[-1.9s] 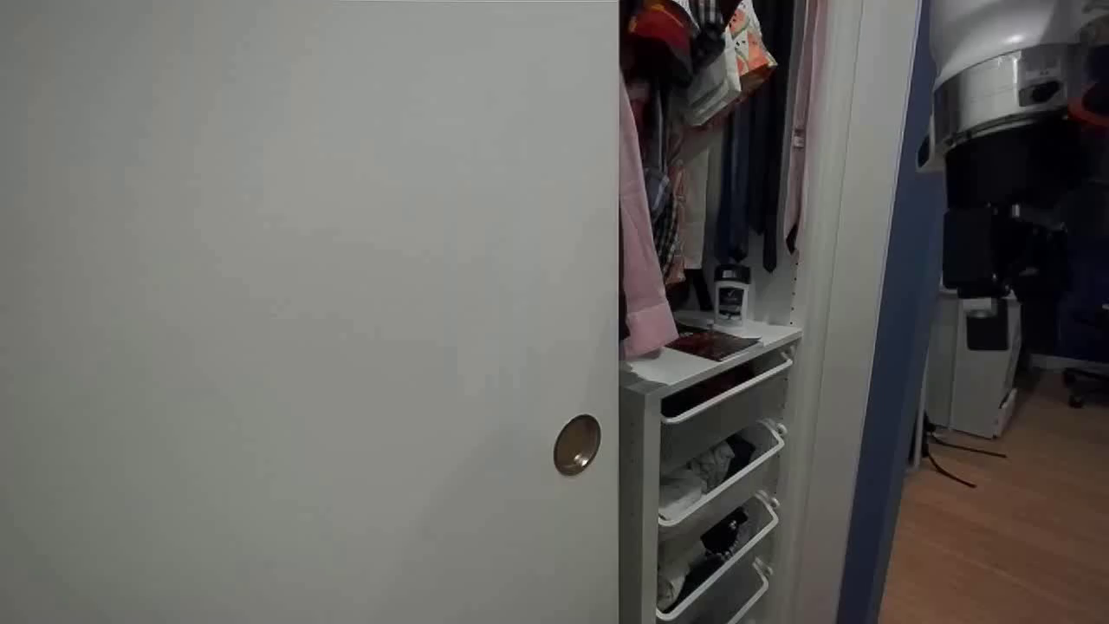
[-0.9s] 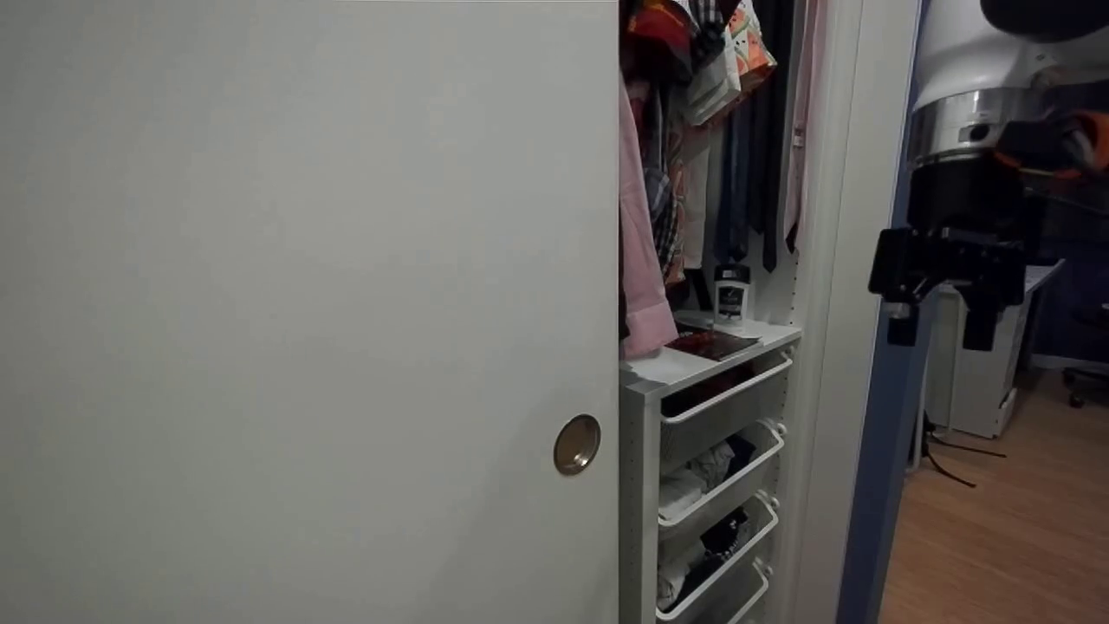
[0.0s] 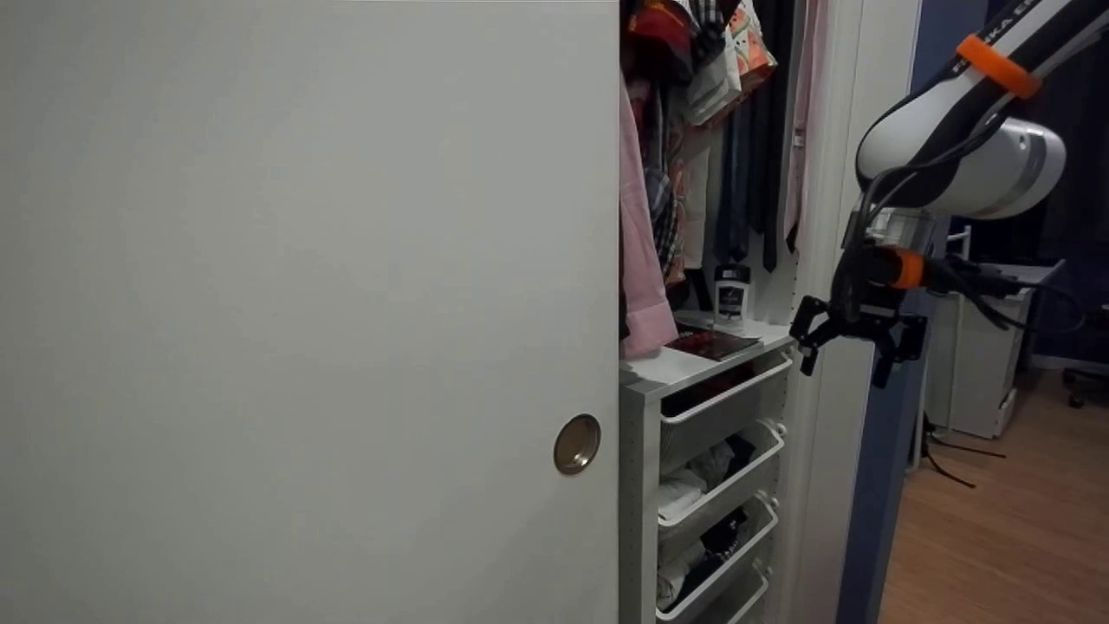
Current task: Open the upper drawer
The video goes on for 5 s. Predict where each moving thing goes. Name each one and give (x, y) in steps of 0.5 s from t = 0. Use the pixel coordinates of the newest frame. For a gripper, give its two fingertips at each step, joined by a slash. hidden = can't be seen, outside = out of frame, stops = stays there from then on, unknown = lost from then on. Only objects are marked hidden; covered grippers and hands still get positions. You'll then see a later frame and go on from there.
gripper: (876, 385)/(809, 374) (847, 396)/(785, 382) (840, 394)/(779, 379) (795, 402)/(741, 381) (775, 418)/(727, 392) (772, 420)/(725, 391) (769, 424)/(724, 392) (769, 424)/(724, 392) (768, 423)/(724, 391) (771, 438)/(728, 404) (791, 485)/(742, 450)

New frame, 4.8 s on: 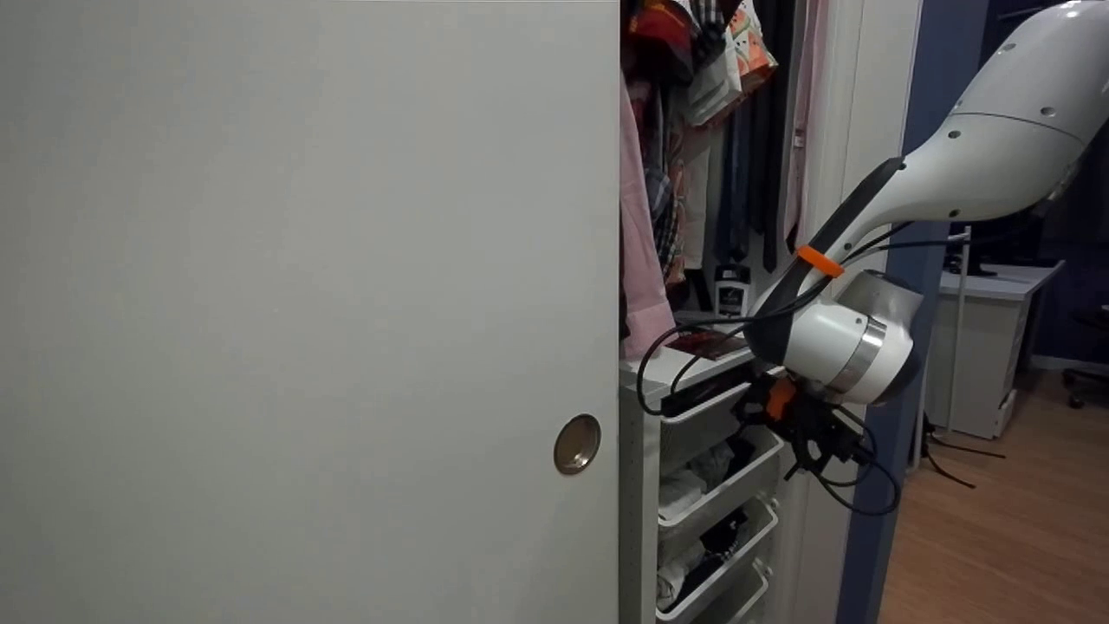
white mesh drawer with red and dark clothes: (683, 397) (683, 397) (683, 397) (683, 397) (683, 397) (683, 397) (683, 397) (688, 400) (697, 403) (715, 411) (734, 418)
gripper: (783, 474)/(737, 439) (794, 474)/(745, 442) (808, 439)/(761, 408) (822, 420)/(778, 388) (792, 415)/(754, 383) (780, 418)/(745, 385) (769, 416)/(736, 382) (771, 424)/(737, 390) (782, 445)/(740, 414) (820, 456)/(770, 428) (862, 465)/(804, 440)

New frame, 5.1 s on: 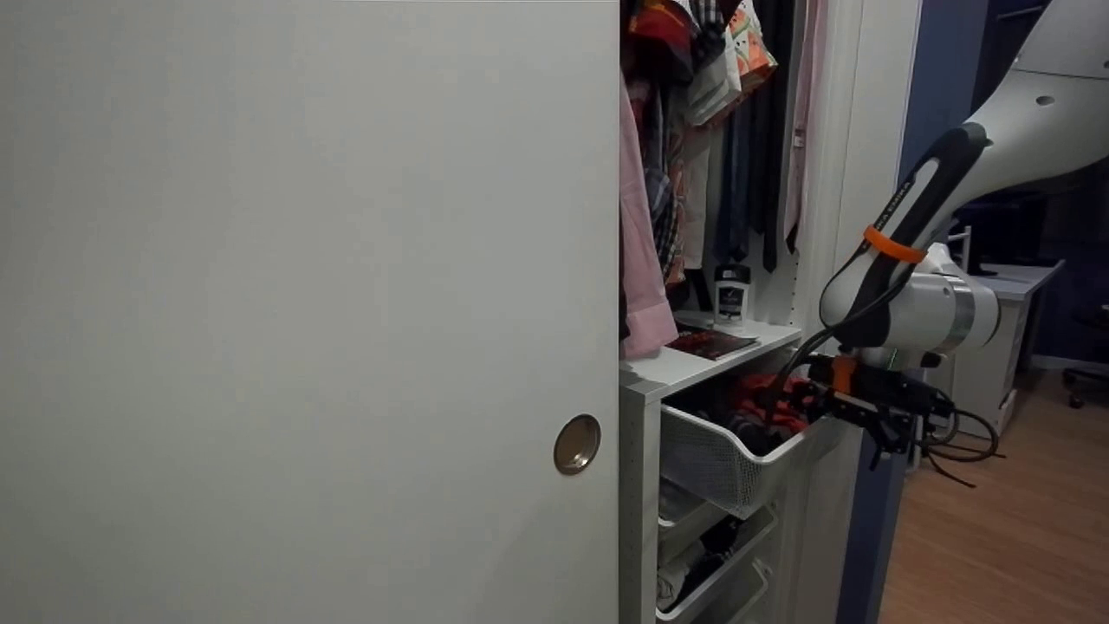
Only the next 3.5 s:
white mesh drawer with red and dark clothes: (736, 419) (756, 429) (772, 436) (787, 442) (795, 445) stops
gripper: (869, 466)/(809, 442) (905, 477)/(836, 457) (932, 476)/(858, 464) (957, 473)/(878, 468) (977, 467)/(897, 469) (930, 405)/(860, 407) (884, 333)/(823, 340) (881, 307)/(833, 318)

